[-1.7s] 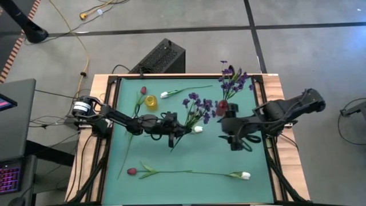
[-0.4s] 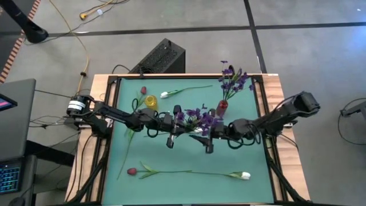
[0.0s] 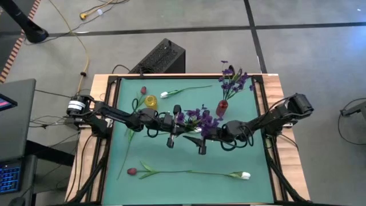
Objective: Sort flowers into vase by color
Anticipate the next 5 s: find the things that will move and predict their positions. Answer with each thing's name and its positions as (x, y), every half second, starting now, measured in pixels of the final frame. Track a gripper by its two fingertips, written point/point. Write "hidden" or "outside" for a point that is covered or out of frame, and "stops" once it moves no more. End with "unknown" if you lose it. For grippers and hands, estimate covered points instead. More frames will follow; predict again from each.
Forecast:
purple flower bunch: (196, 123) (197, 127) (200, 126) (218, 116) (237, 98) (244, 85) (241, 85) (237, 85) (234, 85) (232, 85) (228, 86)
robot's left gripper: (194, 130)/(194, 130) (194, 130)/(194, 130) (193, 125)/(192, 131) (183, 116)/(182, 127) (177, 117)/(176, 128) (169, 117)/(169, 128) stops
robot's right gripper: (183, 135)/(185, 122) (183, 129)/(184, 125) (188, 122)/(189, 121) (206, 112)/(207, 111) (222, 100)/(223, 99) (230, 87)/(231, 86) (229, 85)/(230, 85) (228, 87)/(229, 87) (225, 87)/(226, 86) (225, 90)/(226, 90) (222, 93)/(223, 92)

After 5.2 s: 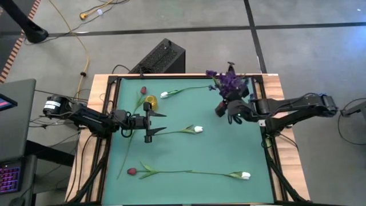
robot's left gripper: (166, 117)/(167, 127) (166, 117)/(167, 127) (167, 117)/(167, 128) (167, 117)/(167, 128) (167, 117)/(167, 128) (167, 117)/(167, 128) (167, 117)/(167, 128) (167, 117)/(167, 128) (169, 121)/(168, 131) (171, 128)/(171, 137) (181, 133)/(182, 142)
robot's right gripper: (221, 93)/(222, 92) (218, 95)/(219, 94) (218, 96)/(219, 95) (218, 97)/(219, 96) (219, 100)/(224, 95) (219, 108)/(227, 99) (223, 112)/(230, 103) (226, 124)/(232, 114) (223, 137)/(227, 126) (217, 149)/(219, 137) (219, 156)/(217, 144)

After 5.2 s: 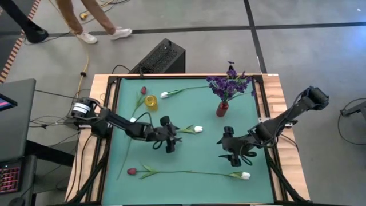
white tulip: (180, 131) (180, 131) (180, 131) (182, 128) (184, 126) (189, 125) (188, 139) stops
robot's left gripper: (180, 129)/(181, 137) (176, 130)/(177, 137) (175, 131)/(176, 137) (175, 132)/(175, 133) (178, 130)/(178, 130) (185, 128)/(185, 128) (183, 143)/(183, 143) (186, 142)/(186, 142) (187, 142)/(187, 142) (187, 142)/(187, 142) (187, 143)/(187, 145)
robot's right gripper: (219, 156)/(217, 144) (220, 157)/(217, 144) (220, 157)/(217, 144) (220, 157)/(216, 144) (220, 157)/(217, 144) (214, 156)/(212, 144) (197, 157)/(195, 143) (183, 156)/(181, 142) (179, 150)/(179, 137) (179, 144)/(179, 139) (179, 143)/(179, 143)

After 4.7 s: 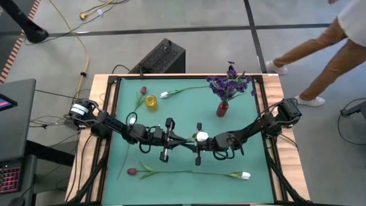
white tulip: (192, 140) (189, 139) (186, 138) (185, 136) (185, 134) (185, 133) (173, 108) (158, 78) (152, 76) (142, 77) (148, 79)
robot's left gripper: (187, 142)/(187, 142) (185, 141)/(184, 147) (184, 134)/(183, 141) (184, 135)/(183, 142) (184, 136)/(184, 138) (184, 136)/(184, 136) (174, 111)/(174, 111) (159, 82)/(159, 82) (153, 81)/(153, 81) (146, 82)/(146, 82) (150, 85)/(150, 85)
robot's right gripper: (179, 143)/(179, 141) (180, 144)/(180, 144) (179, 140)/(180, 140) (179, 137)/(179, 137) (179, 137)/(179, 137) (178, 140)/(179, 134) (185, 143)/(186, 133) (186, 146)/(187, 136) stops

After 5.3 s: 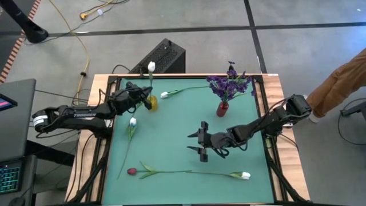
white tulip: (225, 175) (225, 175) (225, 175) (225, 175) (225, 175) (225, 175) (225, 175) (226, 175) (227, 171) (214, 154) (196, 142)
robot's left gripper: (152, 87)/(152, 87) (152, 91)/(154, 93) (152, 101)/(154, 105) (158, 125)/(159, 130) (163, 141)/(162, 147) (165, 143)/(163, 150) (165, 143)/(164, 150) (165, 143)/(164, 149) (165, 143)/(164, 149) (167, 139)/(167, 145) (167, 136)/(168, 139)
robot's right gripper: (187, 147)/(188, 137) (188, 147)/(188, 137) (190, 154)/(189, 144) (203, 167)/(203, 157) (215, 181)/(214, 170) (219, 178)/(220, 168) (221, 179)/(222, 171) (224, 176)/(224, 176) (226, 172)/(226, 172) (212, 155)/(212, 154) (192, 142)/(192, 142)

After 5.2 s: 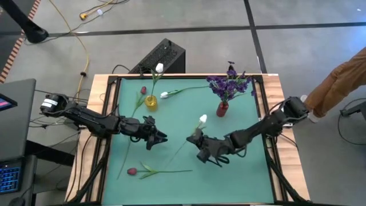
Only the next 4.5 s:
white tulip: (189, 137) (178, 129) (173, 130) (169, 131) (169, 131) (166, 123) (155, 104) (146, 87) (141, 81) (138, 76)
robot's left gripper: (167, 136)/(168, 140) (167, 138)/(168, 141) (166, 138)/(167, 141) (166, 140)/(166, 141) (166, 139)/(166, 140) (167, 136)/(167, 136) (164, 118)/(164, 118) (146, 94)/(146, 94) (143, 85)/(143, 85) (140, 80)/(140, 80)
robot's right gripper: (187, 139)/(187, 139) (175, 134)/(174, 134) (167, 132)/(167, 132) (167, 134)/(167, 134) (167, 136)/(166, 135) (168, 143)/(165, 142) (171, 160)/(168, 153) (173, 157)/(171, 148) stops

